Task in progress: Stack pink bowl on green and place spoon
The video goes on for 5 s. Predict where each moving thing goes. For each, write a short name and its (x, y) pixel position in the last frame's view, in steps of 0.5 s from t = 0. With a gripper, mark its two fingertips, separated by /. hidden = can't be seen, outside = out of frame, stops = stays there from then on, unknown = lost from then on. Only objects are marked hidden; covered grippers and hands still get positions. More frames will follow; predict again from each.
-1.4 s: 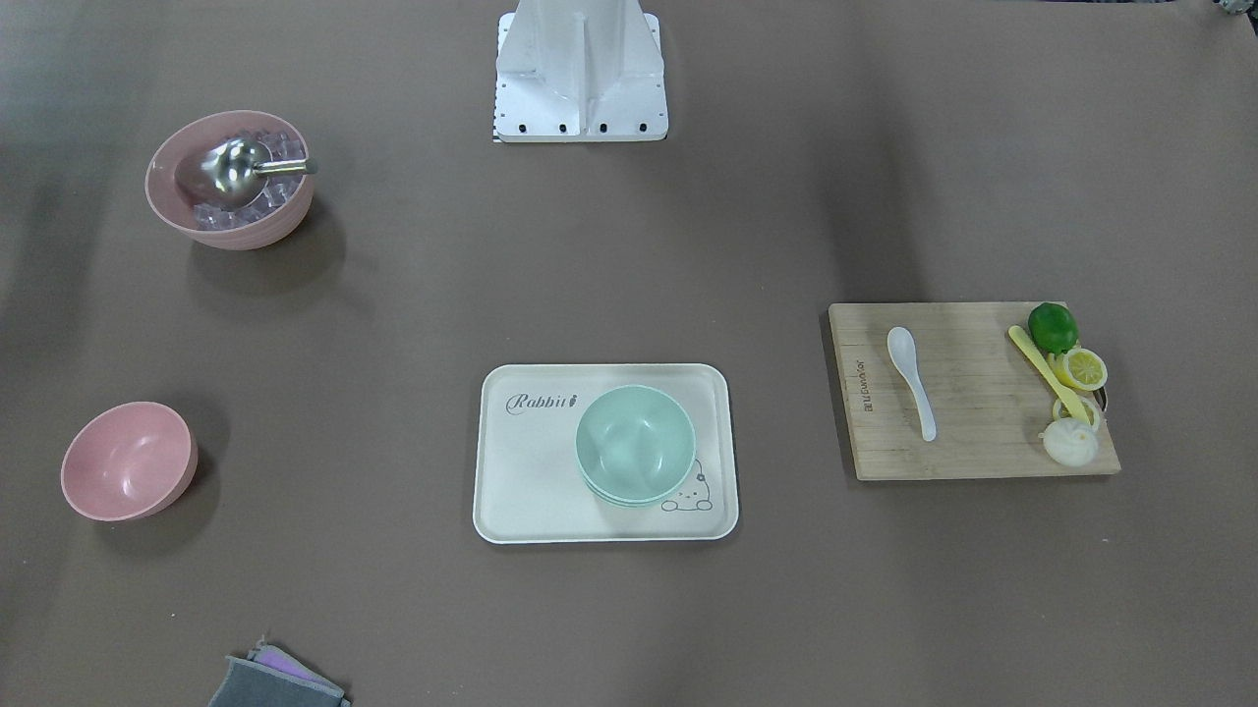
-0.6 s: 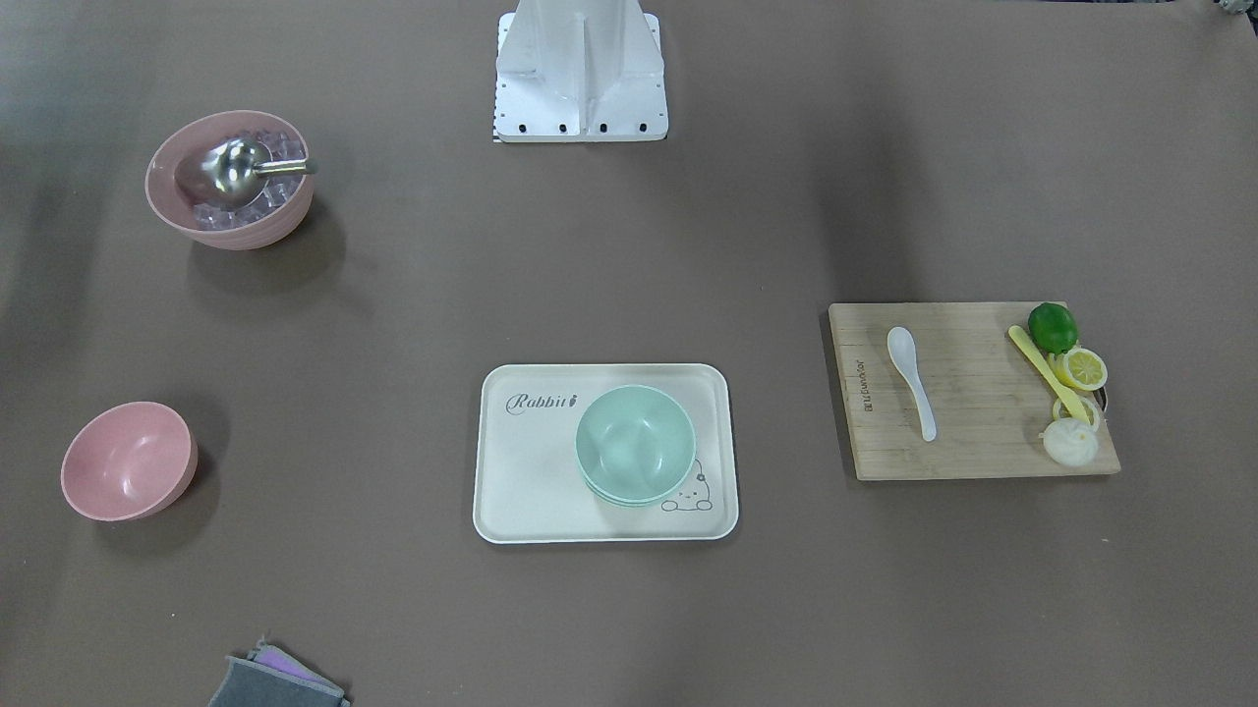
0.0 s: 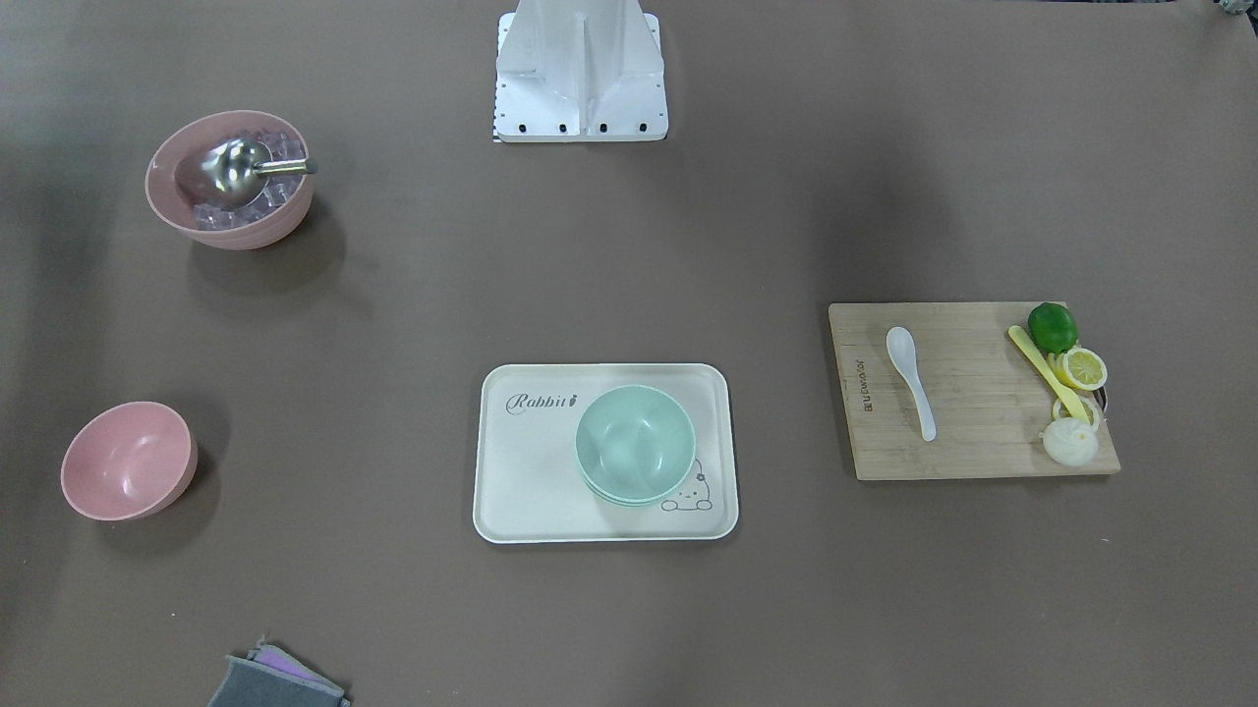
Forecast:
small pink bowl: (128, 462) (128, 462) (128, 462) (128, 462) (128, 462) (128, 462) (179, 466) (257, 468) (441, 447) (602, 429) (618, 433)
robot's right gripper: outside outside (27, 423)/outside (112, 454)/(41, 466) (101, 457)/(67, 462) (82, 458)/(73, 459) (85, 464)/(81, 465) (193, 484)/(190, 485) (394, 453)/(390, 454) (550, 423)/(547, 423) (587, 414)/(583, 413)

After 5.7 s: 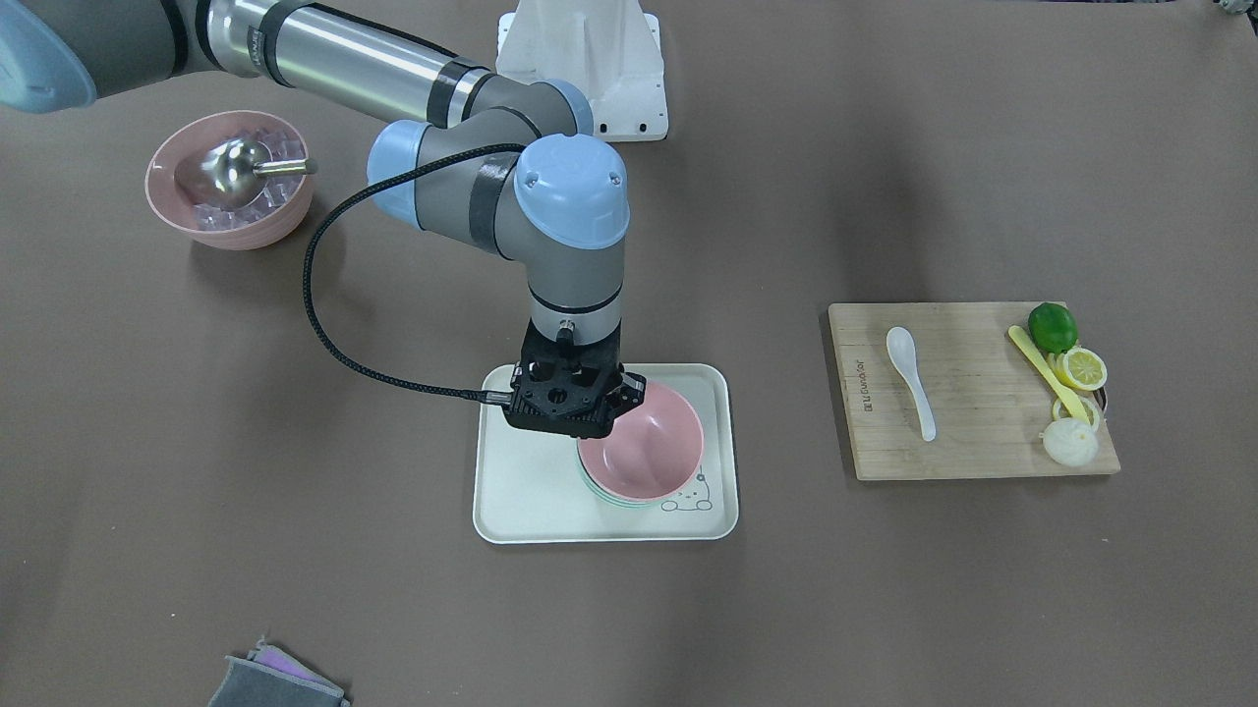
robot's left gripper: outside outside outside outside outside/(1242, 274) (1217, 333)/(1139, 313) (1082, 368)/(1009, 366) (994, 394)/(925, 399) (954, 397)/(899, 404) (933, 402)/(908, 405) (928, 402)/(910, 405)
robot's right gripper: (583, 434)/(580, 434) (582, 439)/(578, 438) (586, 433)/(583, 432) (599, 434)/(559, 429) (471, 449)/(384, 453) (163, 434)/(52, 455) outside outside outside stops

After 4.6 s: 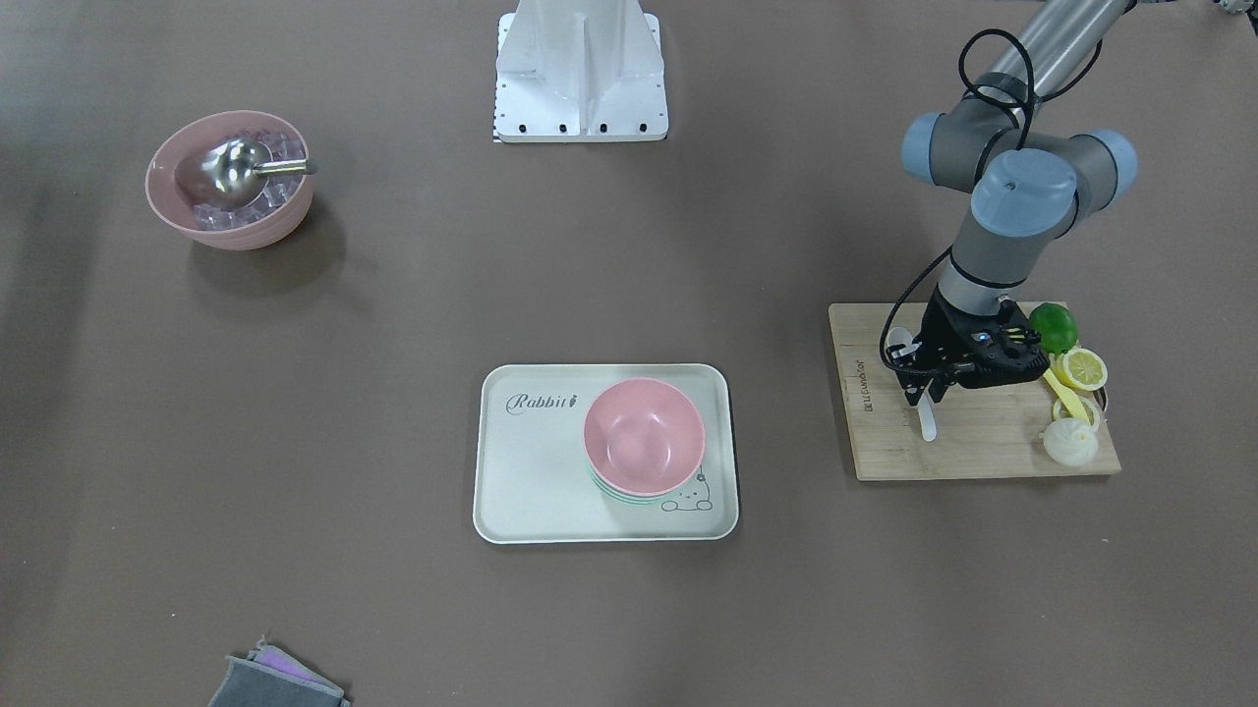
white spoon: (910, 375) (910, 375) (889, 379) (814, 391) (739, 403) (688, 421) (670, 446) stops
robot's left gripper: (932, 402)/(908, 405) (927, 403)/(910, 405) (920, 403)/(908, 405) (884, 401)/(871, 402) (774, 411)/(763, 416) (699, 445)/(689, 451) (692, 433)/(664, 451) (740, 351)/(675, 369) (890, 314)/(811, 312) (1203, 341)/(1111, 316) outside

